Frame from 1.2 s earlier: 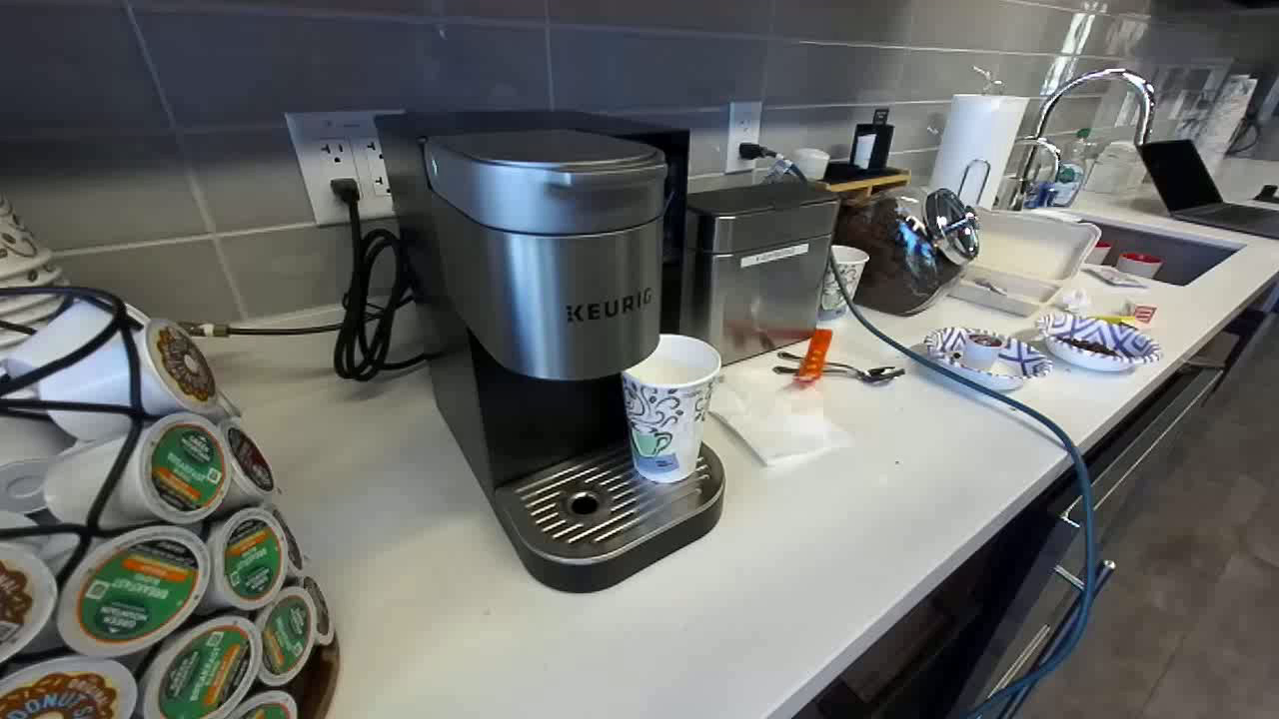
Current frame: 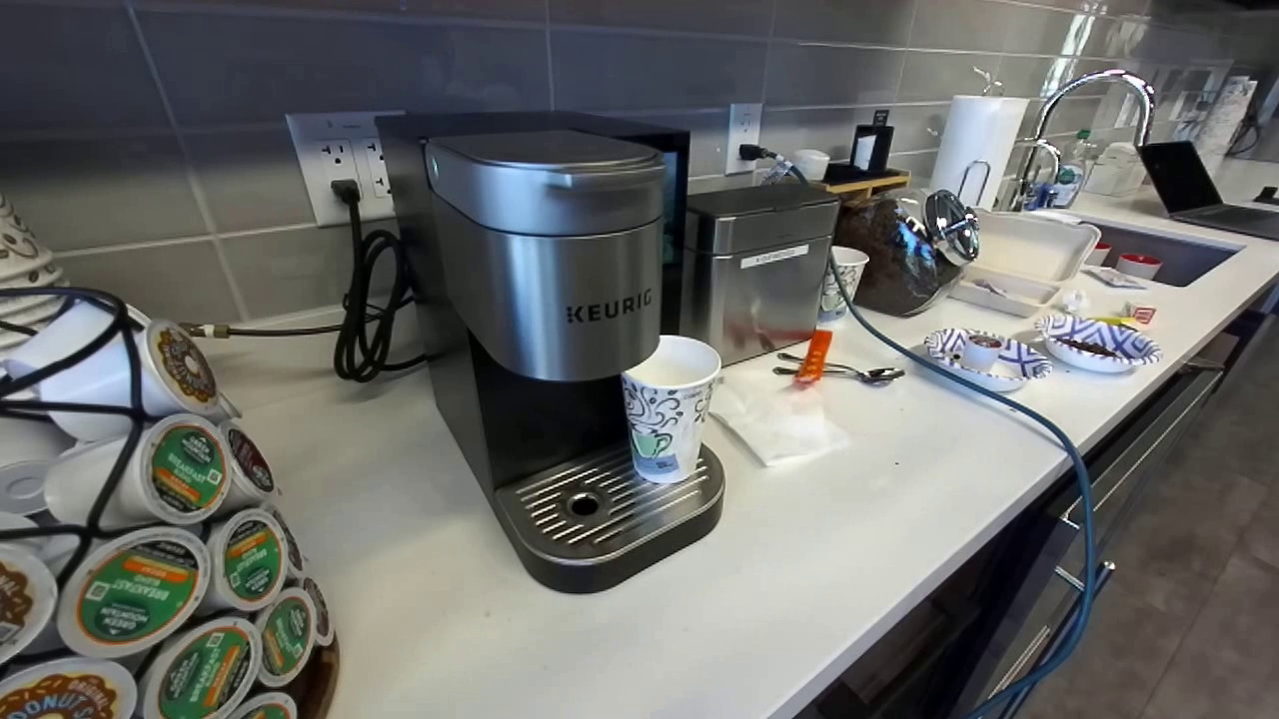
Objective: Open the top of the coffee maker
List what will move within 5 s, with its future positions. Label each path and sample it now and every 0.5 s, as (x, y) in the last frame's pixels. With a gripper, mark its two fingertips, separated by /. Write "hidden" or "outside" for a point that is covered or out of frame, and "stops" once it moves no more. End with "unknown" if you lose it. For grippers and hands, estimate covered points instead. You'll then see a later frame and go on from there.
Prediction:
gripper: outside outside outside outside outside outside/(875, 48) outside/(833, 53) outside/(768, 122) outside/(726, 170) outside/(706, 152) outside/(690, 164)

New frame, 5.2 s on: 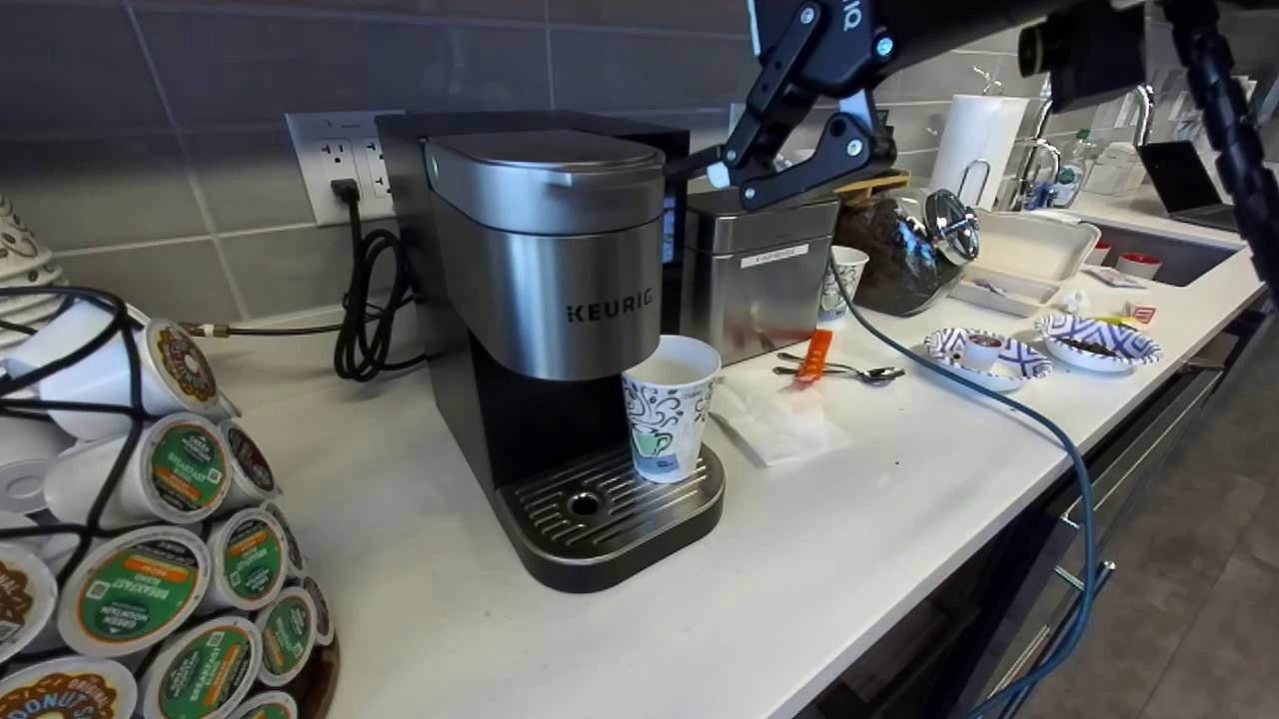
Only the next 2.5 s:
silver coffee maker lid: (546, 178) (546, 177) (546, 170) (522, 111) (512, 84) (512, 84)
gripper: outside/(673, 164) (588, 3)/(628, 183) outside/(615, 159) outside outside (754, 107)/(753, 212)

